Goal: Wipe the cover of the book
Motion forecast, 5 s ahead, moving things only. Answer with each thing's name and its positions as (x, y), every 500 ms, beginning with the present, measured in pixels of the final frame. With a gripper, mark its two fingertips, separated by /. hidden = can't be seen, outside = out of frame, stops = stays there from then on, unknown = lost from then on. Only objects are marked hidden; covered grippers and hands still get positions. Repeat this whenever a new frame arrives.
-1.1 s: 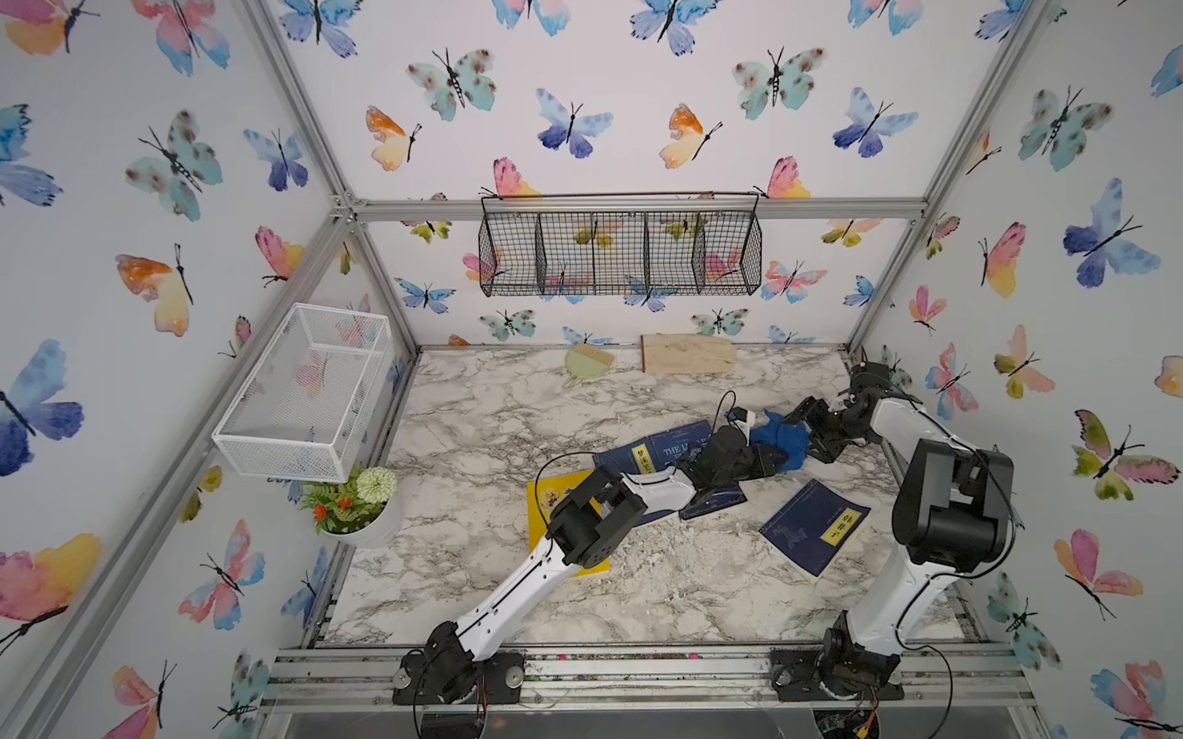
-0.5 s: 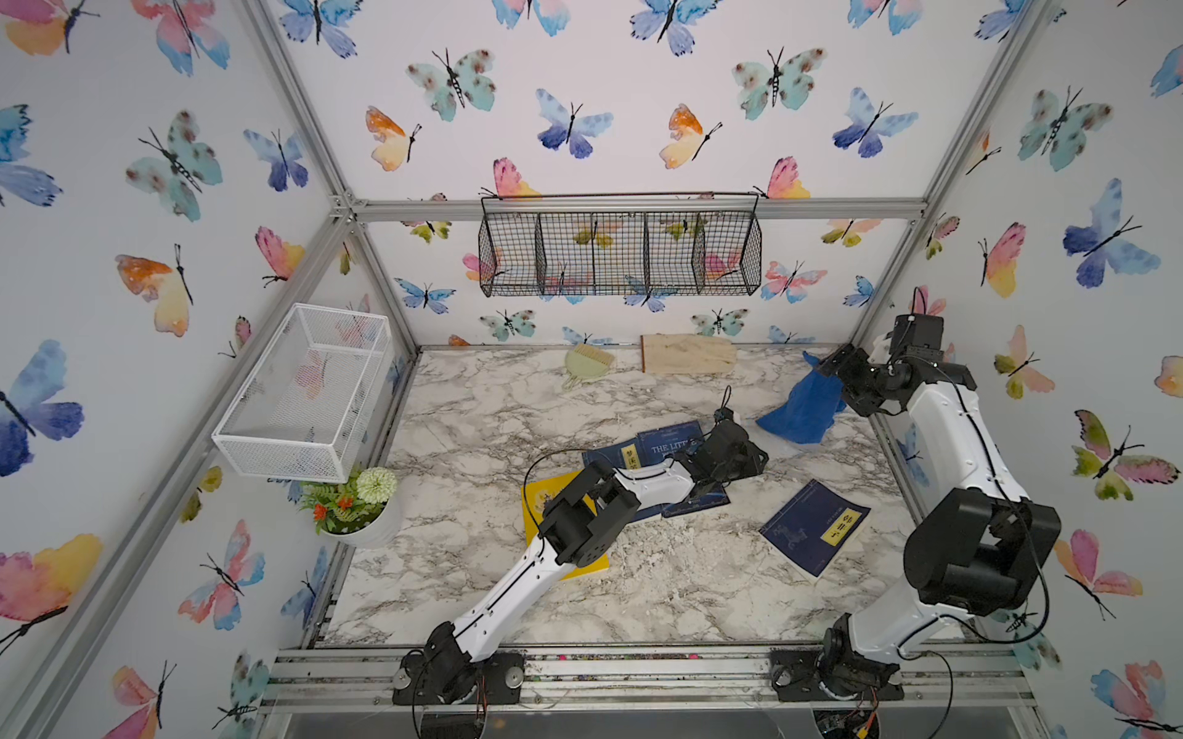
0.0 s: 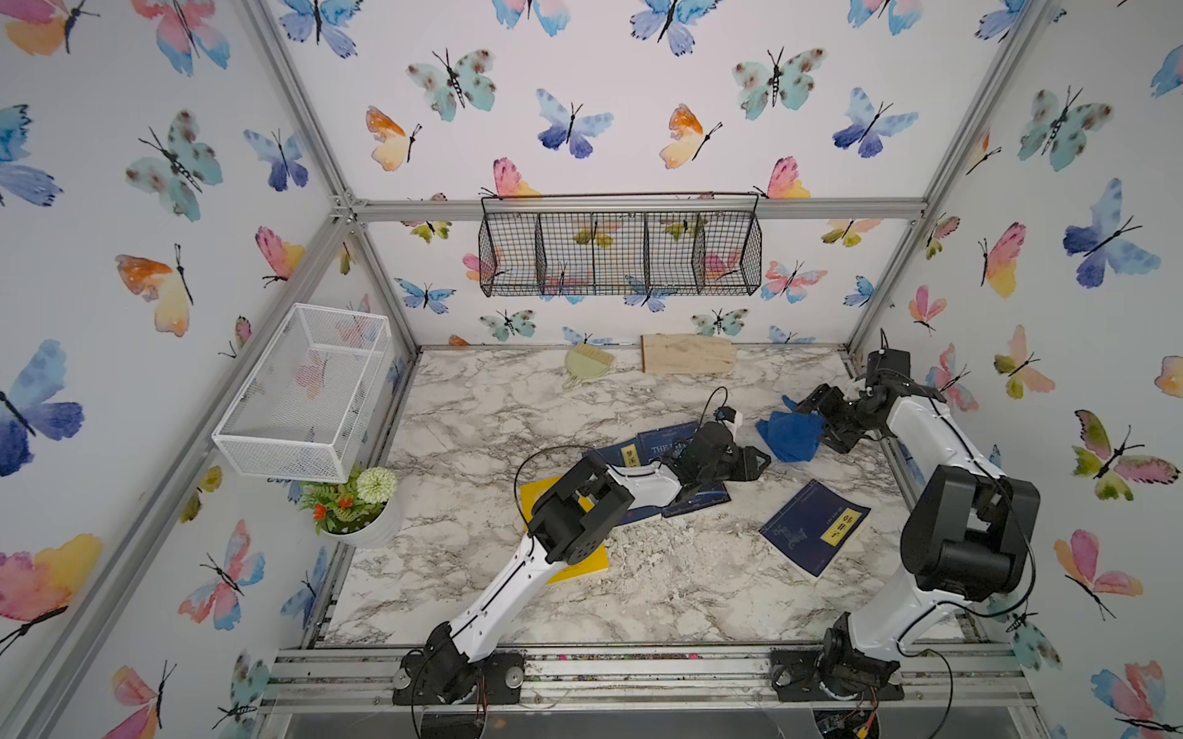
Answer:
blue cloth: (789, 432) (782, 443) (782, 442) (780, 442) (778, 445) (783, 448) (774, 451) (763, 454) stops
robot's left gripper: (751, 457)/(769, 457) (753, 449)/(774, 453) (745, 450)/(766, 457) (745, 443)/(766, 453) (770, 431)/(771, 431) (747, 450)/(758, 455) (705, 432)/(745, 455) (617, 424)/(663, 442) (543, 446)/(590, 452) (485, 449)/(531, 441) (450, 478)/(498, 470)
robot's right gripper: (793, 408)/(815, 435) (769, 431)/(783, 458) (767, 427)/(781, 454) (767, 429)/(778, 458) (760, 429)/(770, 457) (790, 384)/(810, 410) (817, 389)/(844, 414) (795, 429)/(835, 452) (785, 462)/(832, 472) (780, 447)/(826, 453) (780, 445)/(826, 451)

